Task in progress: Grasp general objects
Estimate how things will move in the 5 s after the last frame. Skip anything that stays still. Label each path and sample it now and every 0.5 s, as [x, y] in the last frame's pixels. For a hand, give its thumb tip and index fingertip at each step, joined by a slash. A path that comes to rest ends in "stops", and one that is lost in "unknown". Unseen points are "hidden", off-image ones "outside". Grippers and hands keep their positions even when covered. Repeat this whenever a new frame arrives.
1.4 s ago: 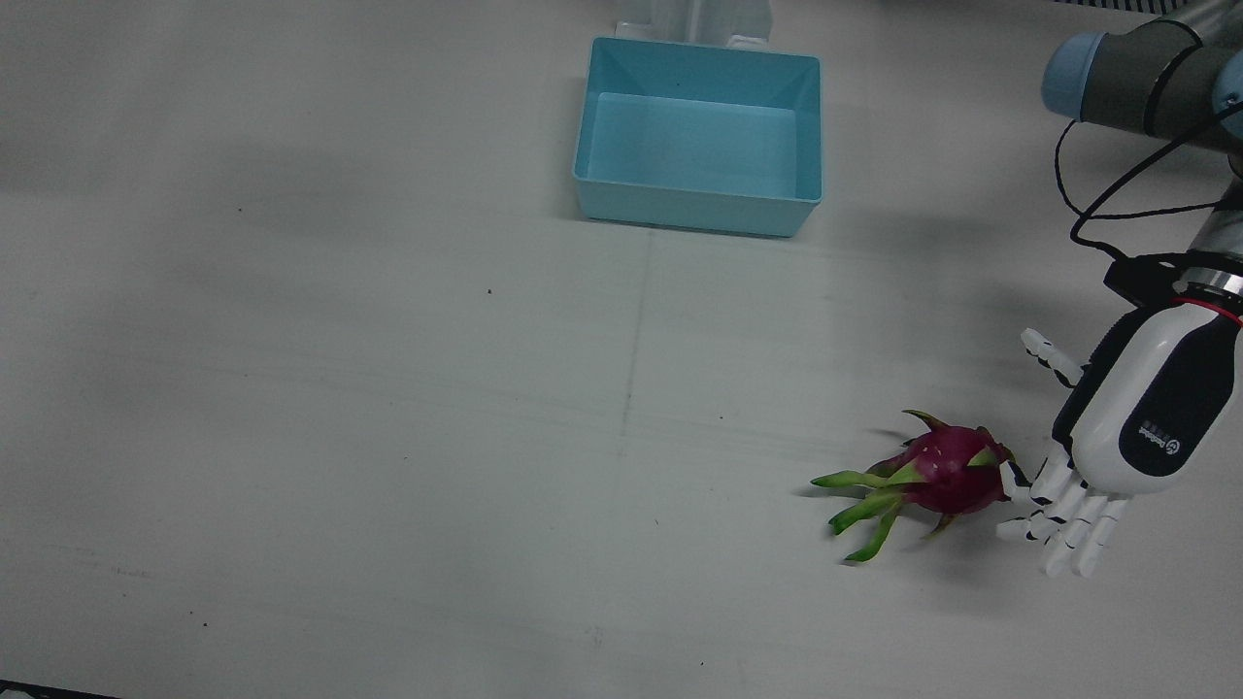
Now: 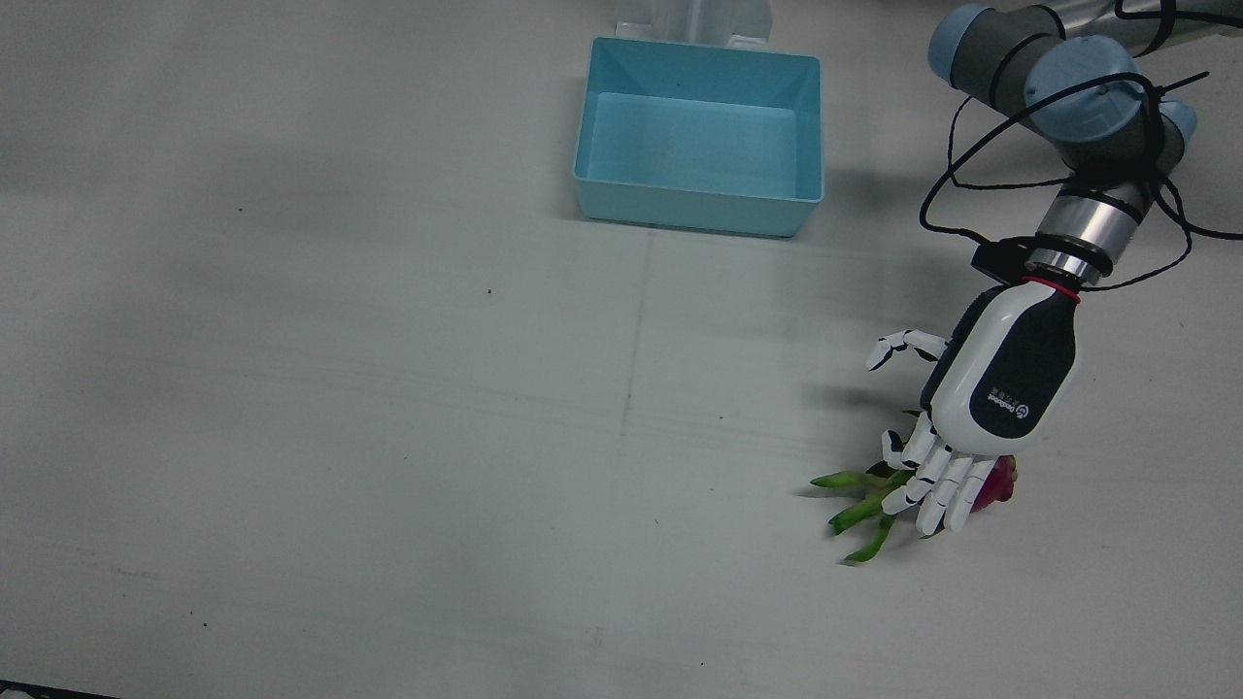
white five-fingered robot hand: [870, 365]/[888, 435] [898, 386]/[915, 487] [926, 408]/[942, 540] [944, 420]/[947, 557] [955, 424]/[935, 545] [965, 427]/[924, 532] [961, 424]/[920, 512] [957, 420]/[915, 493] [954, 418]/[911, 474] [951, 420]/[908, 486] [948, 423]/[906, 499]

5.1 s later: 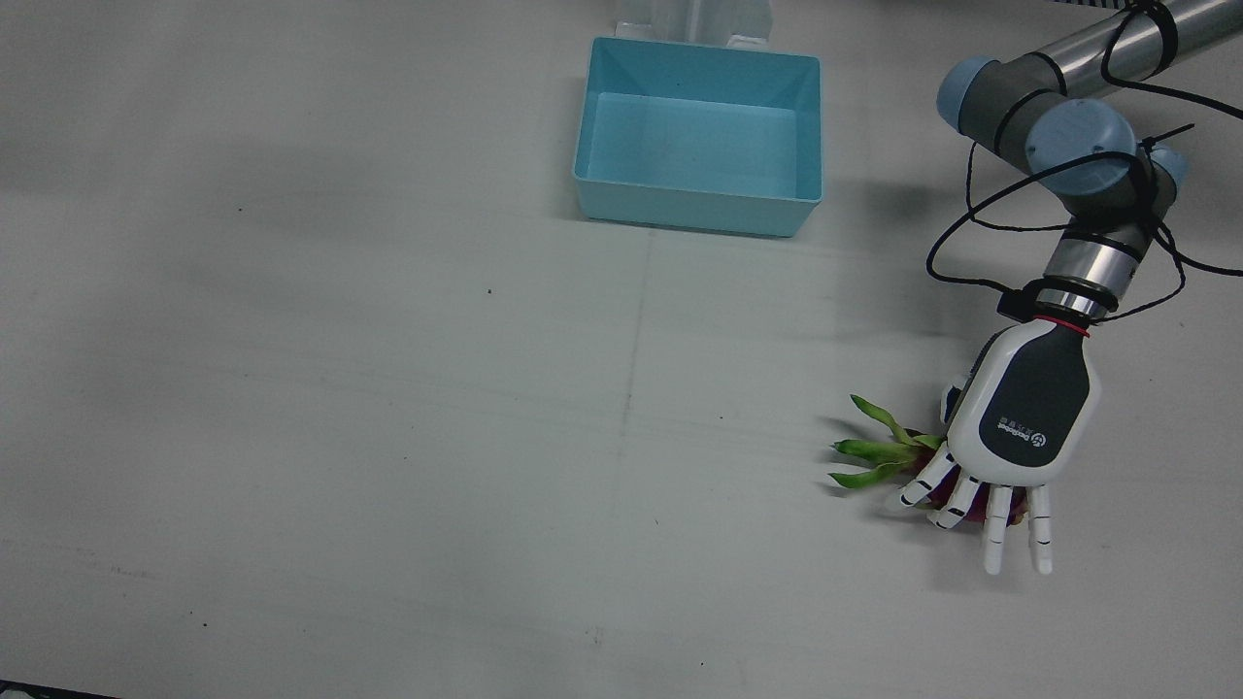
pink dragon fruit with green leaves: [956, 468] [950, 443] [945, 417] [940, 392] [887, 305] [834, 215] [799, 137] [763, 68] [693, 125] [680, 132] [670, 138]
white five-fingered robot hand: [948, 423]/[905, 501] [936, 404]/[904, 481] [924, 384]/[904, 460] [912, 364]/[903, 440] [867, 272]/[833, 339] [822, 177]/[761, 233] [787, 104]/[724, 139] [752, 35]/[687, 52] [728, 46]/[650, 84] [734, 126]/[687, 136] [764, 213]/[747, 203]

